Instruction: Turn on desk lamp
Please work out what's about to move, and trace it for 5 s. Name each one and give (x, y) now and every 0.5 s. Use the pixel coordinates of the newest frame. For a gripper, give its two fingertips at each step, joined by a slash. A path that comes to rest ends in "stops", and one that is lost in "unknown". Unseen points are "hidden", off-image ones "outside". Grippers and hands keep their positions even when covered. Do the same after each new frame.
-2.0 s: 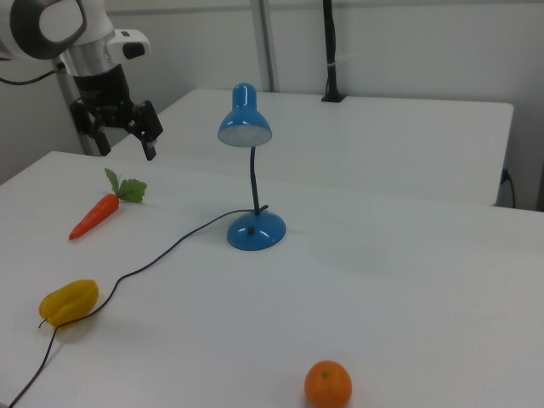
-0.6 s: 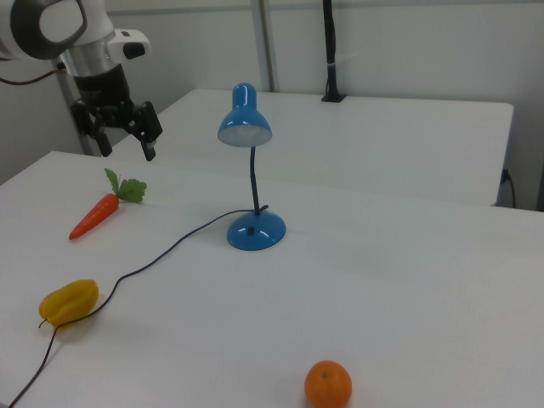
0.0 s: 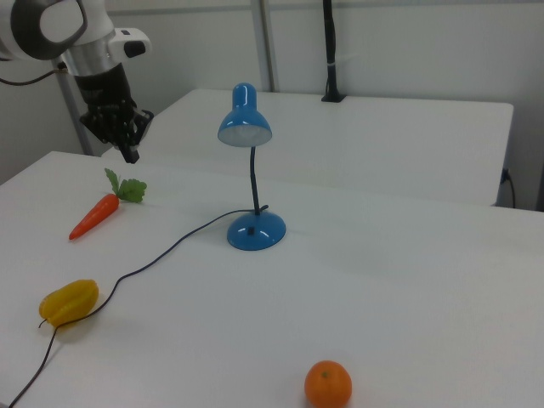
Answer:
black robot gripper: (129, 161)/(134, 161) (129, 167)/(134, 167) (128, 172)/(134, 172) (146, 185)/(151, 185) (178, 206)/(183, 206) (210, 227)/(215, 227) (237, 235)/(242, 235) (250, 234)/(254, 233) stops

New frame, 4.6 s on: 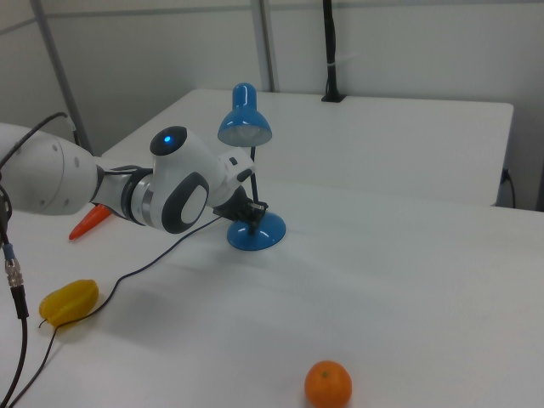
black robot gripper: (251, 229)/(255, 229) (250, 230)/(255, 229) (250, 231)/(254, 230) (250, 231)/(254, 230) (250, 231)/(254, 230) (250, 231)/(254, 230) (249, 227)/(253, 227) (248, 224)/(252, 223) (237, 223)/(246, 224) (201, 227)/(227, 231) (160, 194)/(192, 203)

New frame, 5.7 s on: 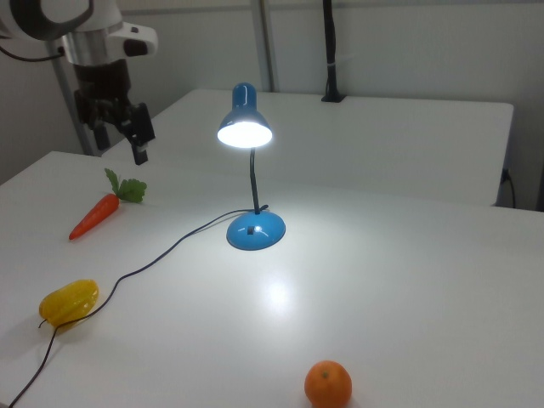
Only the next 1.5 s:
black robot gripper: (104, 149)/(142, 163) (107, 149)/(147, 160) (110, 150)/(153, 157) (111, 150)/(156, 156)

